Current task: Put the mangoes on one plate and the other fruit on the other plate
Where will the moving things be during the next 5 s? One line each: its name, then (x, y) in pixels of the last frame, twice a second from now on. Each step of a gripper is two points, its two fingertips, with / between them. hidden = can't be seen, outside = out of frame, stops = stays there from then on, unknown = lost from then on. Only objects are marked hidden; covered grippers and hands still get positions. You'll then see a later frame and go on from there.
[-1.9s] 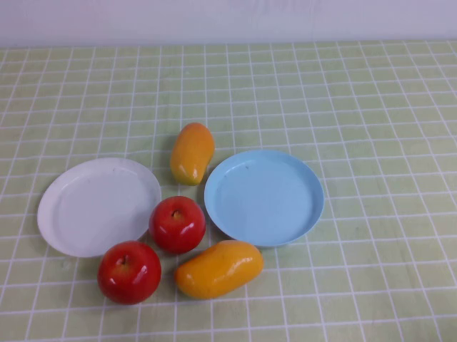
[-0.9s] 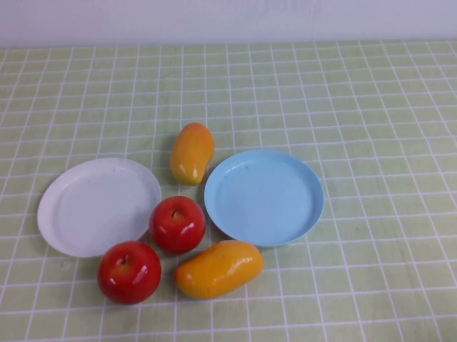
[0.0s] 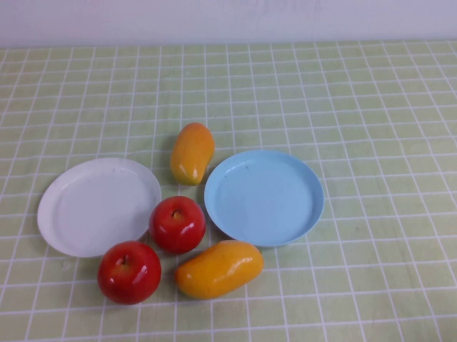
red apple: (129, 272) (129, 272) (129, 272) (129, 272) (129, 272) (129, 272) (129, 272) (129, 272) (129, 272) (126, 271) (120, 257)
robot's left gripper: outside (21, 273)/(21, 273) (72, 263)/(72, 263) (128, 253)/(128, 253) (121, 259)/(130, 266) (117, 241)/(161, 268) (112, 243)/(154, 271) (111, 245)/(151, 273) (112, 247)/(152, 275) (116, 250)/(149, 274) (101, 200)/(139, 222)

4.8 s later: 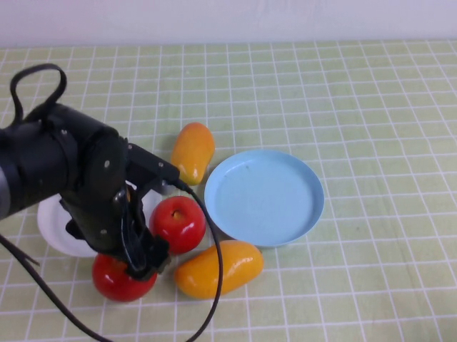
red apple: (124, 271) (113, 237) (101, 202) (99, 206) (97, 209) (98, 209) (99, 209) (89, 214) (71, 222) stops
red apple: (177, 224) (177, 224) (177, 224) (179, 224) (180, 224) (173, 209) (163, 190) (144, 184) (119, 186) (124, 187) (122, 189)
robot's left gripper: (111, 246)/(145, 270) (68, 187)/(106, 201) (62, 163)/(108, 177) (150, 171)/(192, 192) (157, 195)/(196, 217) (165, 197)/(202, 218) (162, 189)/(195, 209) (132, 155)/(165, 174) (108, 162)/(142, 181) (83, 137)/(128, 156) (13, 181)/(15, 181)

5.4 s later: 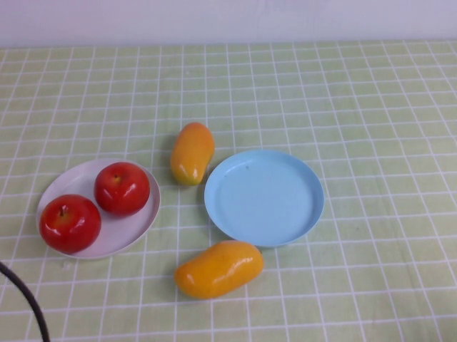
robot's right gripper: outside outside outside outside outside outside outside outside outside (290, 250)/(293, 240) (224, 279)/(209, 228)

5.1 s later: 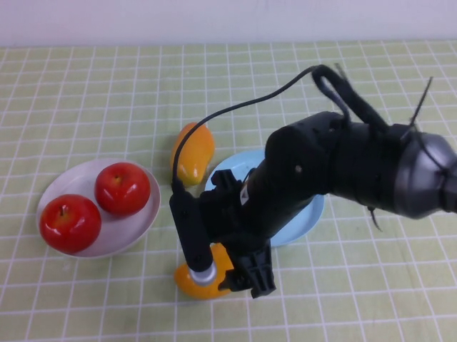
orange mango: (218, 269) (221, 234) (223, 200) (233, 190) (248, 198) (253, 199) (254, 199) (256, 199) stops
orange mango with greenish tip: (192, 153) (192, 153) (192, 153) (192, 153) (192, 153) (195, 155) (198, 158) (199, 152) (200, 110) (237, 86) (300, 154)
robot's right gripper: (223, 282)/(207, 232) (226, 298)/(210, 254) (190, 257)/(197, 219) (229, 181)/(260, 165) (232, 208)/(272, 192) (185, 134)/(230, 130) (172, 143)/(213, 141) (180, 151)/(212, 148) (173, 99)/(209, 92) (203, 65)/(243, 53) (274, 157)/(309, 141)

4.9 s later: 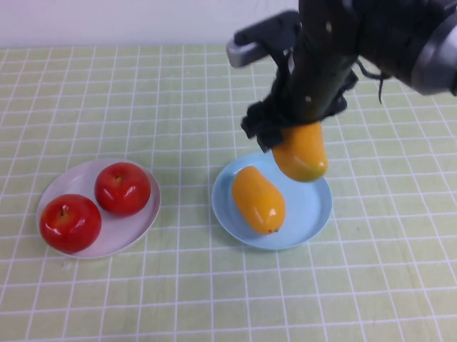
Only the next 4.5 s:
orange mango with greenish tip: (298, 147) (310, 185) (313, 188) (312, 191) stops
robot's right gripper: (267, 143)/(303, 126) (284, 183)/(316, 168) (284, 176)/(327, 158) (366, 203)/(367, 202) (413, 236)/(413, 236) outside outside outside outside outside

